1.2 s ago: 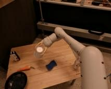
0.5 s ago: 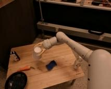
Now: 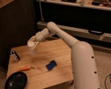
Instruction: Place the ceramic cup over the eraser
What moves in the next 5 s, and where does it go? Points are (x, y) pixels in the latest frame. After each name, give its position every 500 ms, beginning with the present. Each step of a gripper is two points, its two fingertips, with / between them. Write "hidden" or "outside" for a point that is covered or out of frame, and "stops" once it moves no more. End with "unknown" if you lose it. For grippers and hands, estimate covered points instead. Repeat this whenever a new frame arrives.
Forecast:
translucent white cup: (32, 48) (27, 49) (24, 49) (24, 50) (24, 50) (23, 49) (22, 48) (22, 44) (20, 41) (16, 40) (12, 42)
robot's right gripper: (29, 47)/(27, 44) (23, 47)/(22, 45) (18, 46)/(17, 44) (21, 48)/(20, 46) (22, 48)/(22, 45) (20, 47)/(20, 44) (20, 46)/(20, 43) (18, 41)/(19, 38) (16, 37)/(17, 34) (12, 37)/(12, 34) (7, 38)/(7, 36)

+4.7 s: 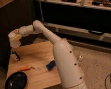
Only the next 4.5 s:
translucent white cup: (14, 41) (10, 43) (10, 46) (11, 47) (11, 48) (12, 49) (13, 49) (14, 49) (14, 49) (12, 49)
robot's right gripper: (9, 37)/(9, 35) (4, 40)/(4, 37) (4, 42)/(4, 40) (5, 44)/(5, 41) (5, 44)/(5, 42) (6, 45)/(6, 43) (8, 46)/(8, 44) (9, 47)/(9, 44) (8, 46)/(8, 44) (8, 49)/(6, 41)

